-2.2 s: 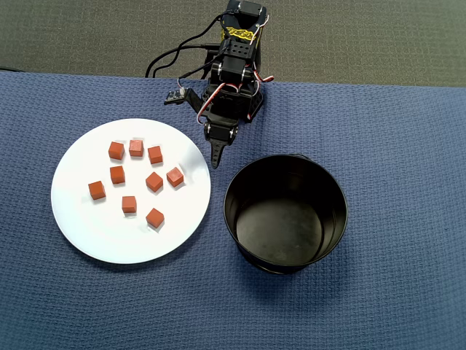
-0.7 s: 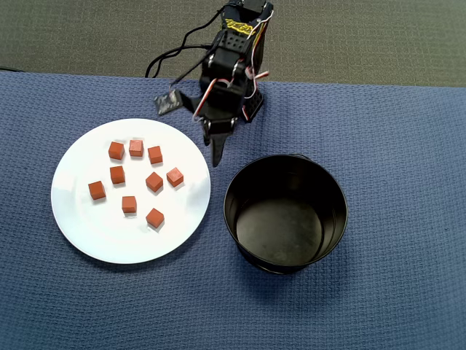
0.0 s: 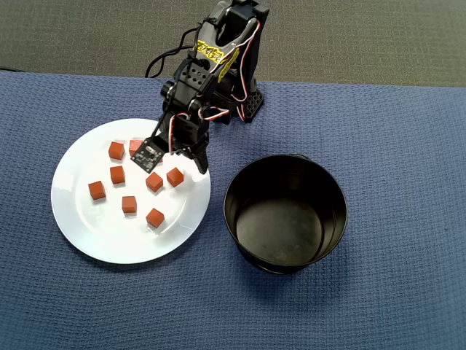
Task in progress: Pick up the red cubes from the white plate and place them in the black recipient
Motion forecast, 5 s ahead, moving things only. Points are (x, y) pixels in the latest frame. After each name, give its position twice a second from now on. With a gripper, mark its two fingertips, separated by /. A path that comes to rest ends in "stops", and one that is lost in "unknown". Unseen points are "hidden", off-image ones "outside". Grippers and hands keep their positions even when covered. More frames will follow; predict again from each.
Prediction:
red cube: (175, 176) (175, 176) (201, 176) (228, 176) (250, 182) (255, 208) (261, 235) (263, 246) stops
red cube: (154, 182) (154, 182) (154, 182) (154, 182) (154, 182) (154, 182) (154, 182) (154, 179) (154, 176) (232, 168) (315, 219)
gripper: (181, 158)/(196, 169) (169, 168)/(184, 180) (165, 174)/(167, 176) (184, 156)/(185, 158) (254, 175)/(266, 189) (165, 161)/(178, 179) (143, 170)/(158, 183) (146, 176)/(157, 185) (152, 176)/(153, 178) (227, 168)/(229, 170) (189, 174)/(207, 194)

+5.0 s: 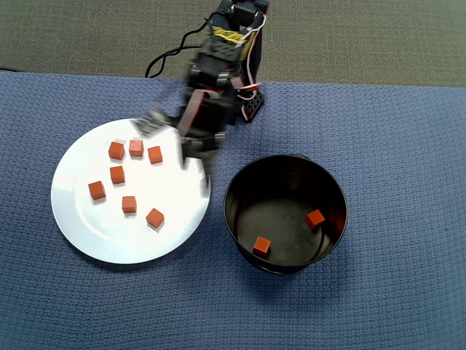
red cube: (117, 174) (117, 174) (117, 173) (117, 171) (134, 171) (201, 190) (275, 212) (285, 211) stops
gripper: (189, 174)/(207, 194) (137, 170)/(137, 187) (126, 165)/(129, 181) (114, 168)/(116, 180) (114, 172)/(114, 175) (203, 180)/(203, 182) (175, 177)/(187, 203) (115, 178)/(116, 196) (129, 189)/(124, 205) (142, 196)/(142, 212) (132, 199)/(134, 213)

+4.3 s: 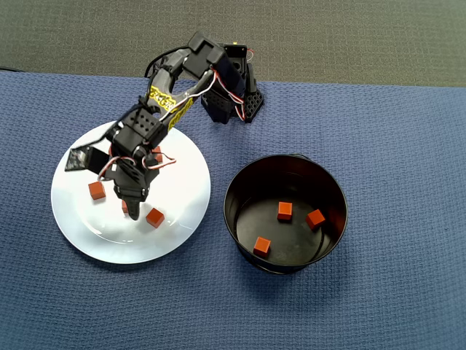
red cube: (129, 204) (129, 204) (128, 203) (173, 195) (247, 195) (293, 231) (294, 233) (294, 233) (294, 233) (294, 233) (299, 236)
red cube: (155, 218) (155, 218) (155, 218) (155, 218) (155, 218) (155, 218) (155, 218) (155, 218) (153, 218) (152, 217) (188, 218)
gripper: (142, 195)/(139, 211) (137, 199)/(139, 215) (130, 198)/(130, 204) (136, 185)/(136, 188) (251, 179)/(258, 190) (162, 186)/(168, 208) (147, 194)/(162, 212) (142, 201)/(158, 215) (152, 209)/(167, 220) (149, 217)/(155, 221) (147, 197)/(149, 198)

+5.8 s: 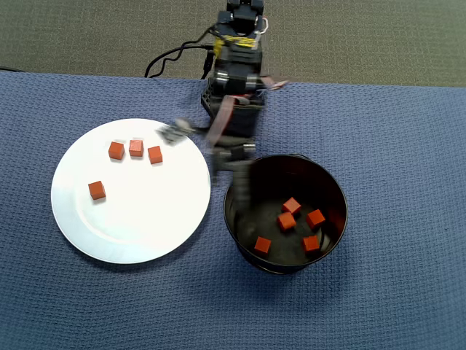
red cube: (97, 190) (97, 190) (97, 190) (97, 190) (93, 183) (145, 188) (234, 202) (258, 211) (247, 214) stops
gripper: (217, 190)/(238, 214) (117, 171)/(120, 188) (100, 175)/(103, 192) (93, 178)/(94, 189) (89, 178)/(89, 181) (110, 176)/(110, 178) (250, 191)/(251, 193) (179, 185)/(192, 210) (132, 149)/(139, 167) (112, 140)/(115, 156) (113, 144)/(111, 154)

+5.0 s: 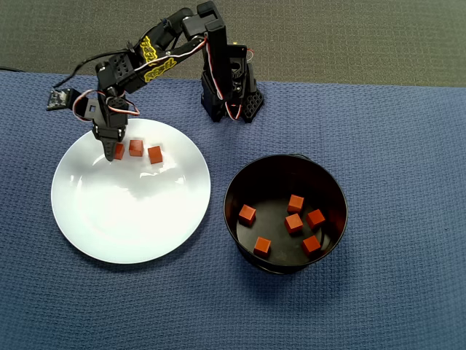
red cube: (293, 224) (293, 224) (293, 224) (297, 222) (298, 221) (298, 221) (298, 221) (298, 221) (298, 221) (301, 226) (305, 231)
red cube: (116, 150) (121, 150) (164, 167) (257, 229) (295, 255) stops
red cube: (136, 148) (136, 148) (138, 149) (138, 149) (138, 149) (138, 149) (138, 149) (137, 148) (146, 149) (203, 170) (259, 191)
gripper: (113, 144)/(111, 154) (120, 150)/(119, 152) (161, 166)/(161, 168) (241, 176)/(255, 195) (139, 153)/(140, 171) (129, 137)/(129, 156) (136, 142)/(136, 156) (135, 146)/(136, 149) (146, 150)/(146, 152) (256, 186)/(259, 188) (173, 163)/(182, 183)

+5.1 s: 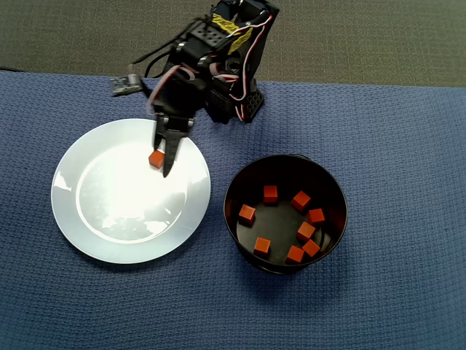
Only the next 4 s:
red cube: (157, 159) (157, 159) (157, 159) (157, 159) (150, 160) (179, 164) (250, 203) (282, 216) (284, 214)
gripper: (156, 155)/(163, 175) (146, 147)/(154, 165) (145, 141)/(163, 151) (144, 154)/(159, 162) (146, 157)/(148, 158) (176, 156)/(177, 158) (252, 178)/(265, 187) (188, 163)/(190, 172) (215, 161)/(215, 165)

